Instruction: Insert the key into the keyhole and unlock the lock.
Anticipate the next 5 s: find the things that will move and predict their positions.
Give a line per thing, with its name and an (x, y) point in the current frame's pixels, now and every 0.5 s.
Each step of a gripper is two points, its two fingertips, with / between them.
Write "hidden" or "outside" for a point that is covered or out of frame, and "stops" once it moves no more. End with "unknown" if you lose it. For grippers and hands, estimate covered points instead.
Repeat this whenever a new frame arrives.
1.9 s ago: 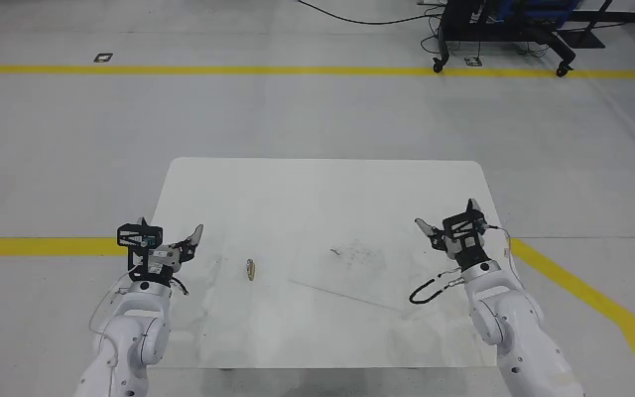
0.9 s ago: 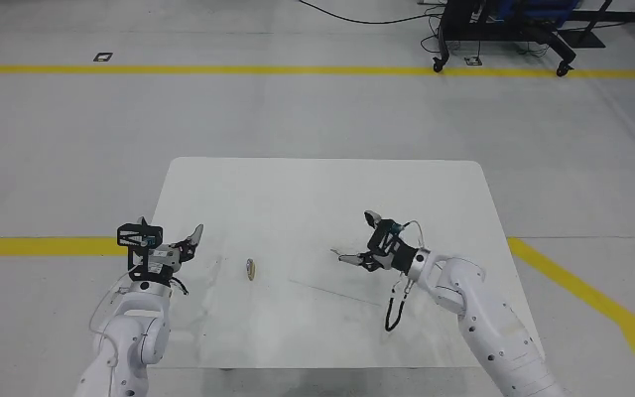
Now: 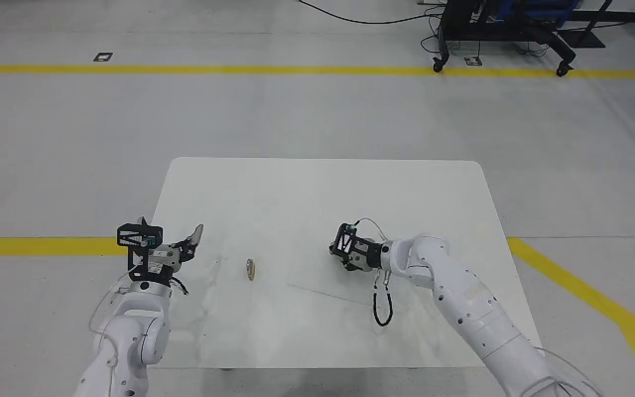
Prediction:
small silver key: hidden (330, 239) (329, 241) (326, 244) (320, 248) (315, 249) (311, 240) (306, 236) stops
robot's left gripper: (143, 220)/(207, 227) (143, 220)/(207, 227) (143, 220)/(207, 227) (154, 220)/(216, 229) (225, 210)/(262, 220) (254, 211)/(260, 225) (286, 216)/(276, 235) (297, 229)/(295, 243) (304, 238)/(303, 249) (305, 245)/(305, 246) (301, 239)/(301, 240)
robot's right gripper: (330, 251)/(331, 250) (329, 240)/(329, 240) (339, 238)/(339, 238) (336, 240)/(336, 239) (321, 243)/(321, 242) (317, 242)/(317, 242) (311, 234)/(311, 233) (307, 229)/(307, 229) (306, 231)/(306, 231) stops

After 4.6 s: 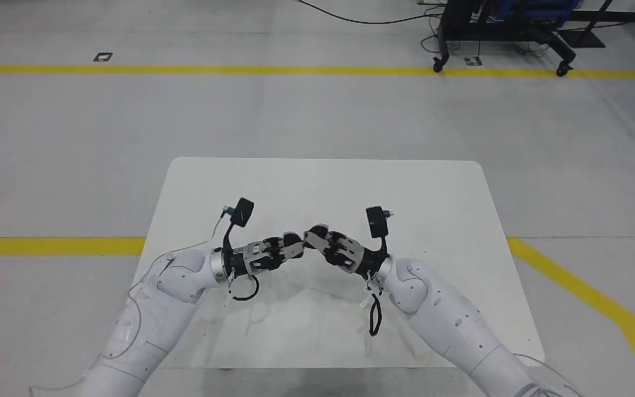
small silver key: (304, 241) (304, 237) (287, 220) (293, 229) (300, 247) (306, 261) (305, 259) (311, 256) (346, 247) (360, 243) (360, 243)
robot's left gripper: (305, 245)/(305, 246) (301, 239)/(301, 239) (283, 223)/(283, 223) (289, 230)/(289, 231) (304, 260)/(305, 261) (303, 262)/(303, 263) (302, 260)/(302, 261) (299, 244)/(300, 259) (292, 237)/(293, 270) (228, 213)/(253, 256) (208, 256)/(260, 283)
robot's right gripper: (305, 233)/(305, 233) (305, 235)/(305, 235) (302, 246)/(306, 227) (302, 262)/(313, 227) (315, 285)/(321, 249) (310, 267)/(312, 254) (305, 261)/(306, 254) (313, 256)/(313, 256) (362, 243)/(362, 242) stops

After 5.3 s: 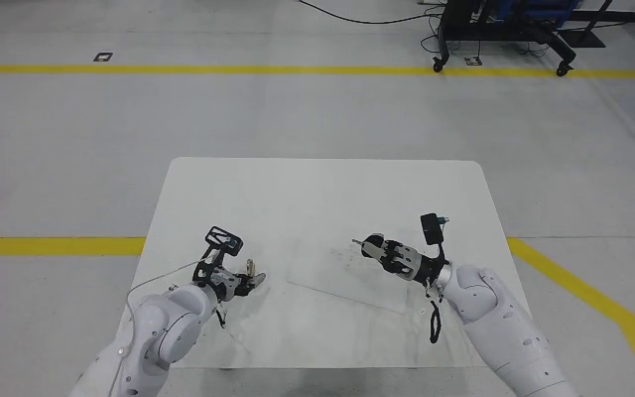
small silver key: (360, 243) (360, 243) (360, 243) (360, 243) (360, 243) (348, 247) (322, 256) (311, 245) (303, 237) (313, 234) (322, 235)
brass padlock: (250, 269) (251, 269) (252, 269) (250, 266) (249, 251) (258, 228) (278, 227) (282, 224) (287, 222) (292, 216) (293, 211)
robot's left gripper: (222, 256)/(269, 279) (243, 259)/(264, 271) (251, 263)/(260, 268) (247, 264)/(247, 264) (245, 234)/(245, 234) (251, 221)/(251, 221) (280, 215)/(280, 215) (283, 219)/(283, 219) (294, 209)/(294, 209) (297, 206)/(297, 205) (297, 202)/(297, 202)
robot's right gripper: (361, 243)/(361, 243) (361, 243)/(361, 243) (361, 243)/(361, 243) (361, 243)/(361, 243) (361, 243)/(361, 243) (360, 244)/(360, 243) (320, 256)/(320, 256) (312, 250)/(312, 250) (305, 237)/(305, 237) (310, 231)/(310, 231) (325, 237)/(326, 237)

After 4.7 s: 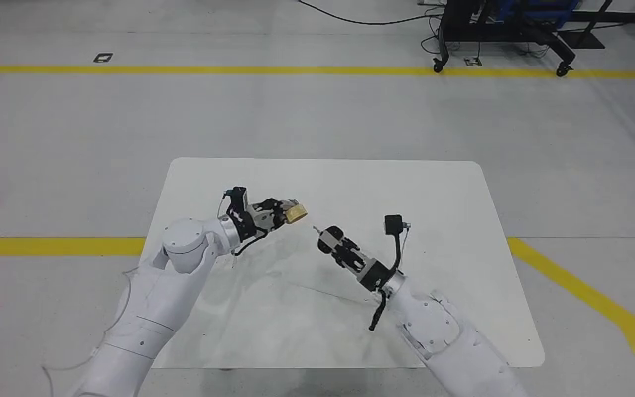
small silver key: (319, 232) (324, 237) (310, 234) (309, 225) (309, 224) (309, 224) (309, 224) (310, 227) (312, 230) (312, 232) (307, 215)
brass padlock: (294, 211) (293, 210) (297, 210) (298, 211) (299, 212) (300, 214) (302, 216) (303, 220) (303, 225) (303, 227) (300, 210)
robot's left gripper: (297, 203)/(297, 202) (297, 202)/(297, 202) (300, 202)/(300, 201) (301, 203)/(301, 202) (302, 204)/(302, 204) (302, 206)/(302, 206) (306, 210)/(306, 210) (301, 207)/(302, 207) (307, 220)/(307, 220) (313, 228)/(313, 228) (304, 204)/(303, 204)
robot's right gripper: (321, 232)/(321, 232) (325, 237)/(325, 237) (312, 234)/(312, 234) (311, 226)/(311, 226) (311, 225)/(311, 225) (310, 224)/(310, 224) (310, 224)/(311, 224) (309, 214)/(323, 237) (325, 219)/(326, 237) (312, 218)/(317, 238) (305, 234)/(320, 251)

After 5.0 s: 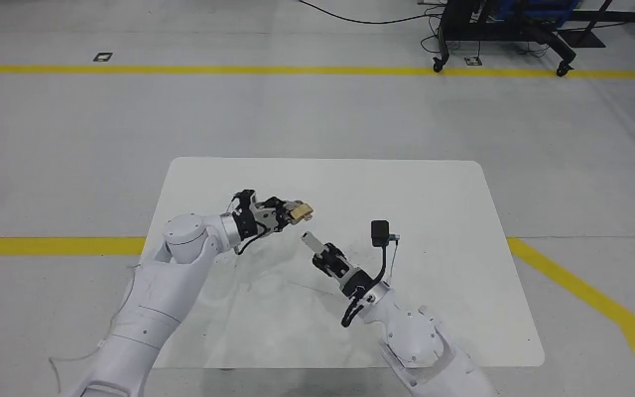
small silver key: (307, 215) (308, 219) (308, 225) (307, 225) (307, 225) (308, 225) (309, 225) (309, 222) (313, 224) (308, 219) (313, 228)
robot's right gripper: (305, 234)/(320, 251) (309, 229)/(307, 250) (313, 225)/(312, 229) (310, 227)/(308, 240) (308, 228)/(308, 229) (314, 224)/(313, 224) (309, 227)/(309, 228) (311, 224)/(311, 224) (330, 207)/(301, 253) (328, 214)/(314, 248) (331, 226)/(340, 237)

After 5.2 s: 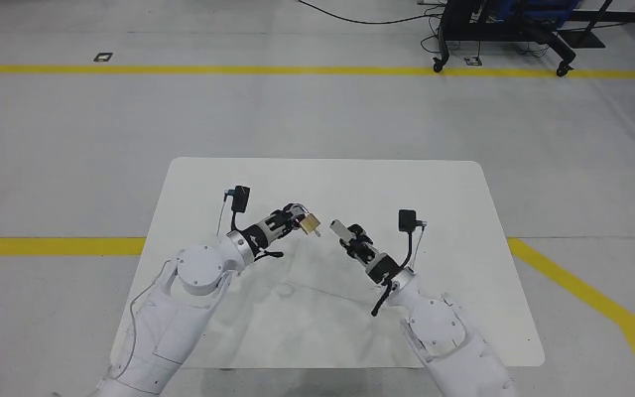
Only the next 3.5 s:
small silver key: (316, 231) (317, 232) (319, 235) hidden hidden hidden hidden (351, 294)
brass padlock: (307, 219) (309, 219) (311, 223) (313, 223) (314, 222) (339, 227) (348, 266) (345, 280)
robot's left gripper: (304, 209)/(304, 208) (306, 209)/(306, 209) (309, 215)/(309, 214) (310, 217)/(311, 217) (311, 217)/(311, 216) (298, 226)/(312, 204) (294, 224)/(308, 200) (289, 214)/(303, 195)
robot's right gripper: (333, 223)/(346, 232) (299, 256)/(349, 228) (309, 234)/(341, 217) (314, 228)/(328, 220) (320, 224)/(321, 223) (345, 231)/(346, 230) (357, 267)/(361, 264) (348, 260)/(397, 235)

